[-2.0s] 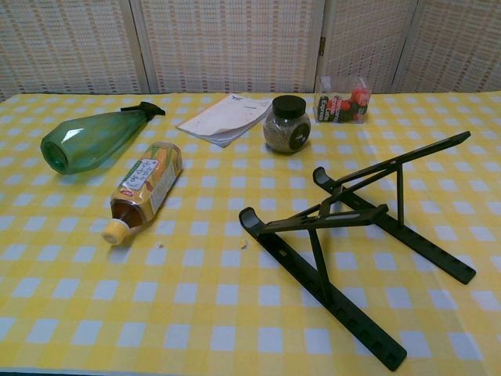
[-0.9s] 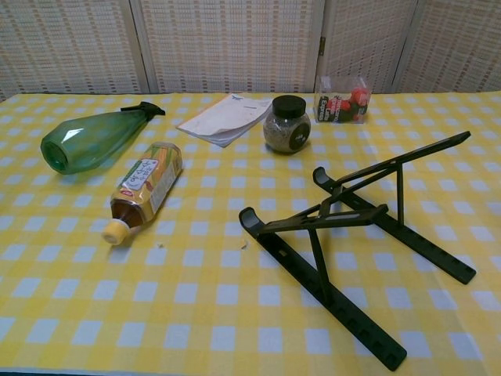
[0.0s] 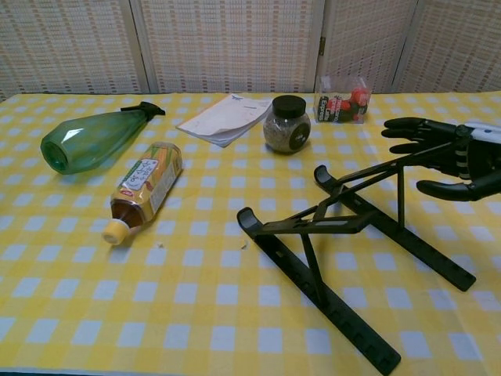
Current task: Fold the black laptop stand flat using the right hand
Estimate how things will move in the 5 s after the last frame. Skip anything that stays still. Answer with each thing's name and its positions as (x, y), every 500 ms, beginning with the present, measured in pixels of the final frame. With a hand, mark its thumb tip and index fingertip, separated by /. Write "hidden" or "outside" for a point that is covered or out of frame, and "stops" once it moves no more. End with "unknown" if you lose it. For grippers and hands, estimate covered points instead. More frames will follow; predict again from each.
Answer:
black laptop stand: (350, 243) (347, 268) (350, 268) (349, 266) (336, 248) (330, 220) stops
left robot hand: outside outside (0, 230)/(56, 118) (0, 229)/(50, 118) (4, 216)/(50, 106) (13, 200)/(52, 94) (26, 192)/(61, 86) (107, 189)/(141, 85) (175, 190)/(206, 89) (209, 189)/(233, 90) (245, 186)/(265, 92)
right robot hand: (416, 186)/(384, 124) (412, 217)/(363, 142) (434, 221)/(373, 140) (433, 216)/(369, 134) (378, 154)/(333, 85) (328, 110)/(298, 56) (317, 100)/(294, 51) (323, 101)/(299, 51) (333, 108)/(303, 51) (361, 84)/(325, 17) (403, 74)/(367, 0)

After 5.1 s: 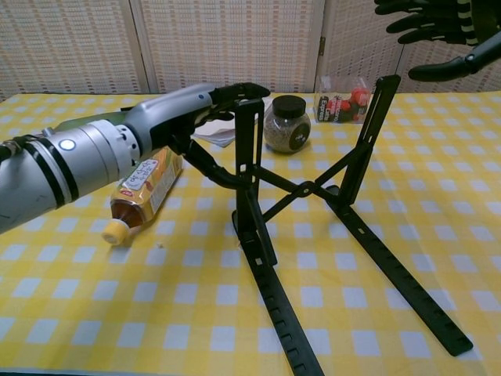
black laptop stand: (328, 216) (327, 215) (319, 209) (310, 207) (297, 204) stops
left robot hand: (250, 186)/(269, 92) (259, 189)/(272, 104) (250, 181)/(262, 129) (242, 174)/(250, 136) (230, 168)/(241, 126) (213, 165)/(228, 110) (192, 159)/(206, 105) (185, 159)/(197, 104) stops
right robot hand: (409, 74)/(373, 0) (417, 79)/(383, 6) (417, 82)/(385, 11) (423, 86)/(391, 13) (429, 99)/(397, 26) (427, 131)/(403, 67) (379, 152)/(365, 101) (352, 165)/(341, 127) (345, 168)/(336, 137) (344, 167)/(339, 136) (348, 166)/(344, 137)

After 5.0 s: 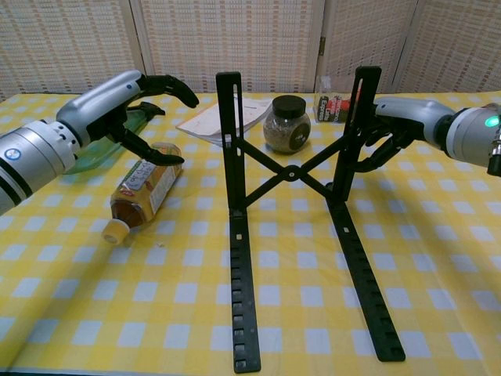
black laptop stand: (300, 202) (301, 205) (302, 212) (307, 255) (305, 274) stops
left robot hand: (184, 161)/(196, 107) (177, 158)/(189, 102) (150, 148)/(163, 84) (129, 143)/(150, 72) (151, 171)/(184, 97) (194, 202)/(239, 126) (218, 226)/(268, 151) (224, 237)/(272, 162) (226, 241)/(272, 165) (227, 243)/(271, 167) (226, 245)/(270, 168)
right robot hand: (348, 166)/(344, 136) (352, 171)/(344, 143) (374, 173)/(342, 120) (409, 210)/(356, 150) (432, 214)/(368, 150) (406, 240)/(342, 178) (394, 266)/(329, 208) (390, 270)/(326, 215) (389, 272)/(328, 219) (383, 274)/(323, 230) (375, 275)/(314, 235)

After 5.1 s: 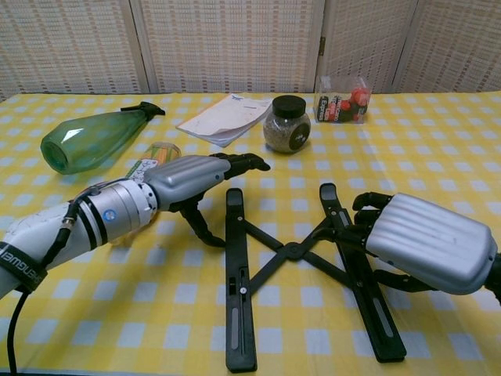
black laptop stand: (302, 275) (294, 278) (281, 280) (277, 280) (277, 280) (277, 280) (271, 278) (263, 271) (261, 261) (256, 256) (256, 259)
left robot hand: (225, 245)/(270, 168) (234, 248)/(277, 170) (232, 240)/(274, 162) (213, 222)/(252, 140) (195, 209)/(232, 125) (191, 210)/(227, 127) (190, 211)/(224, 128) (188, 211)/(222, 129) (186, 207)/(219, 125) (161, 185)/(187, 101) (127, 159)/(144, 74)
right robot hand: (373, 275)/(312, 236) (347, 271)/(287, 233) (321, 274)/(253, 228) (324, 280)/(243, 245) (334, 286)/(245, 268) (326, 290)/(239, 275) (308, 290)/(224, 278) (294, 280)/(220, 268) (284, 265)/(219, 251) (312, 230)/(239, 193) (417, 164)/(370, 102)

